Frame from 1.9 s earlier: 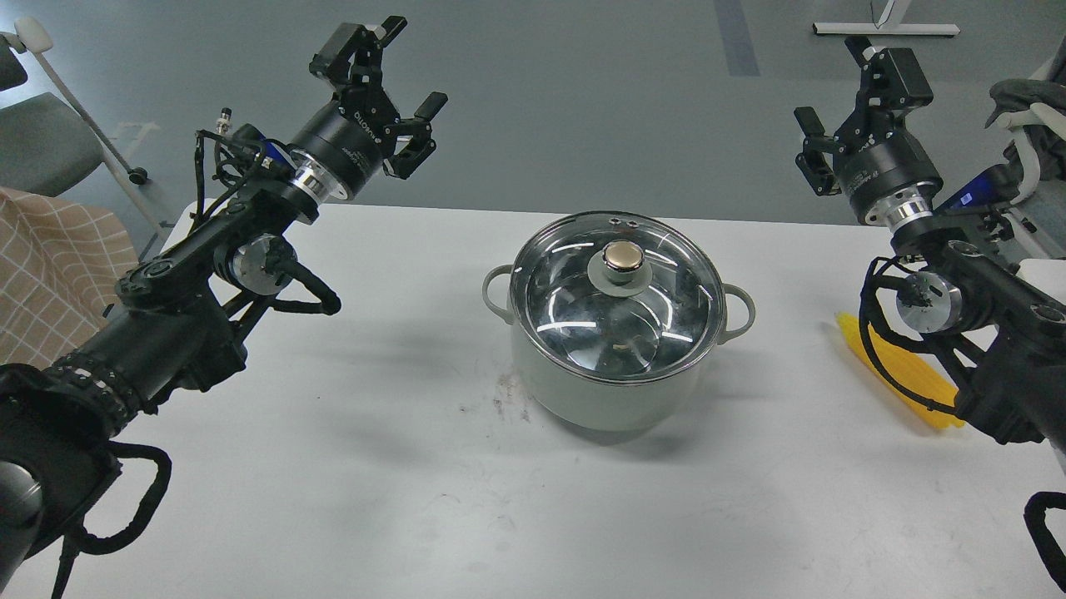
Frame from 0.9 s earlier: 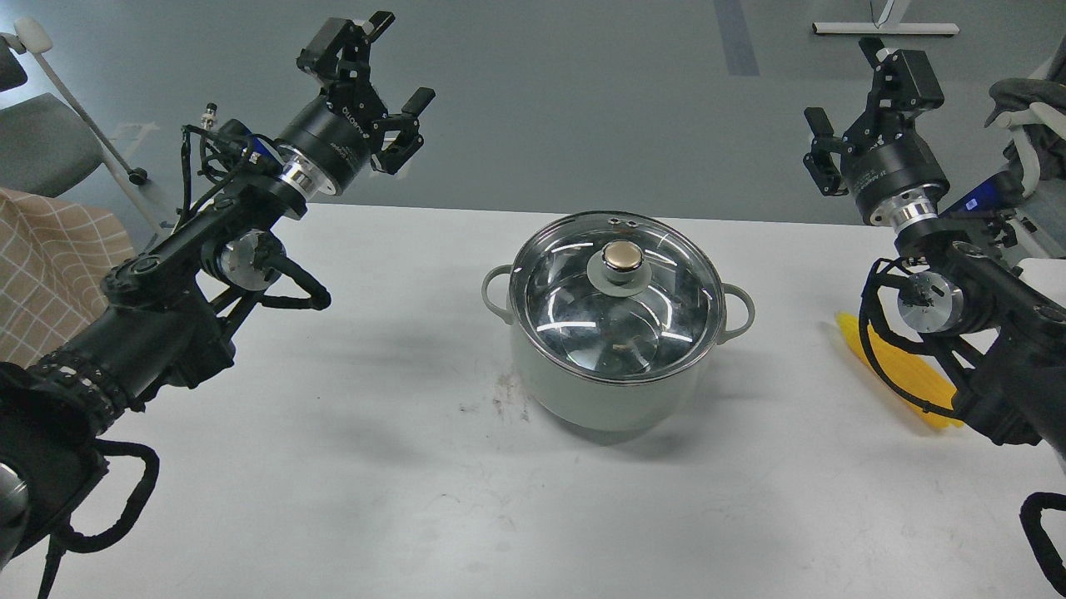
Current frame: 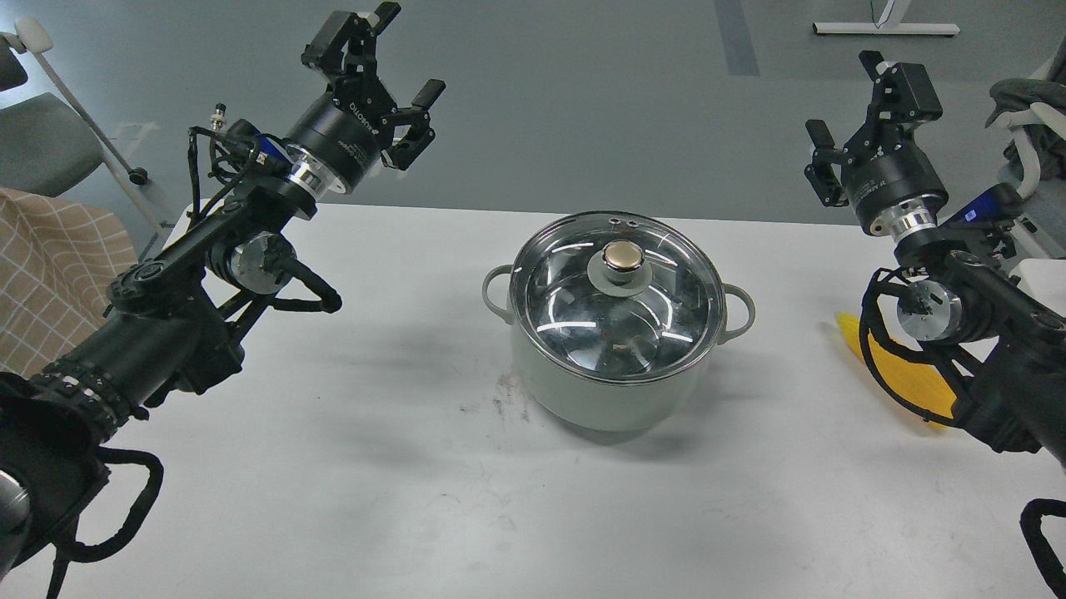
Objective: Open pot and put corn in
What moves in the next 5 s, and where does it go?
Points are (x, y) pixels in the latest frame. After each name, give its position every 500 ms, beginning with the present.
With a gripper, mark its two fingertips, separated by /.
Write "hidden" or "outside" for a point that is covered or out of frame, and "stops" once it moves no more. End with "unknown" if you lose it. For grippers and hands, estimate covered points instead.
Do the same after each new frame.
glass pot lid with gold knob: (616, 295) (616, 295) (616, 295) (616, 295) (616, 295) (618, 292) (622, 286) (474, 249) (324, 291) (283, 357) (282, 371)
robot's left gripper: (391, 11)/(437, 81) outside/(494, 61) (626, 145)/(581, 110) (671, 254)/(630, 197) (657, 275)/(618, 227) (646, 278)/(614, 240) (632, 257)/(632, 257) (513, 145)/(513, 145) (321, 279)/(321, 279) (282, 328)/(282, 328) (292, 355)/(268, 343)
robot's right gripper: (862, 60)/(811, 123) (903, 52)/(849, 116) (901, 61)/(849, 125) (905, 76)/(854, 139) (929, 93)/(878, 154) (928, 95)/(877, 156) (931, 95)/(880, 156) (948, 89)/(895, 151) (947, 94)/(894, 156) (944, 103)/(892, 164) (938, 113)/(887, 173)

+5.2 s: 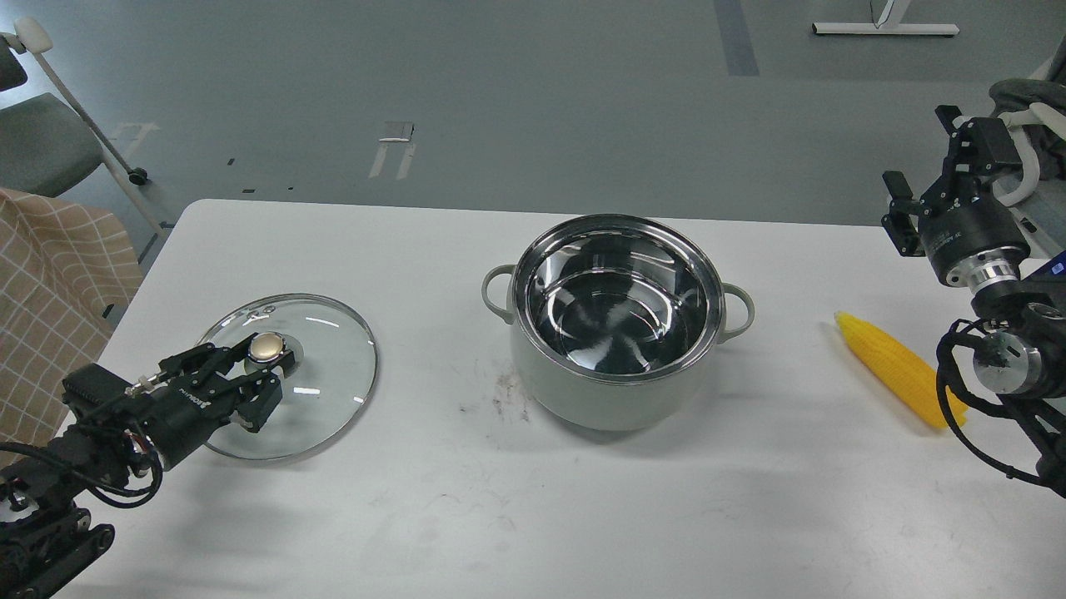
yellow corn cob: (903, 371) (903, 371) (903, 371) (903, 371) (903, 371) (898, 345) (823, 145) (647, 234) (630, 282) (616, 317) (616, 321)
robot's left gripper: (295, 363)/(255, 343) (284, 308)/(233, 292) (220, 50)/(232, 102) outside/(250, 67) outside/(241, 53) outside/(241, 51) outside/(235, 43) outside/(235, 41) outside/(234, 41) outside/(234, 44) outside/(266, 19)
robot's right gripper: (938, 113)/(887, 174) (948, 107)/(899, 168) (937, 153)/(960, 192) (937, 337)/(1000, 317) (880, 372)/(906, 360) (891, 357)/(892, 357) (831, 154)/(834, 152) (649, 252)/(652, 246) (623, 302)/(644, 267) (615, 295)/(650, 246) outside

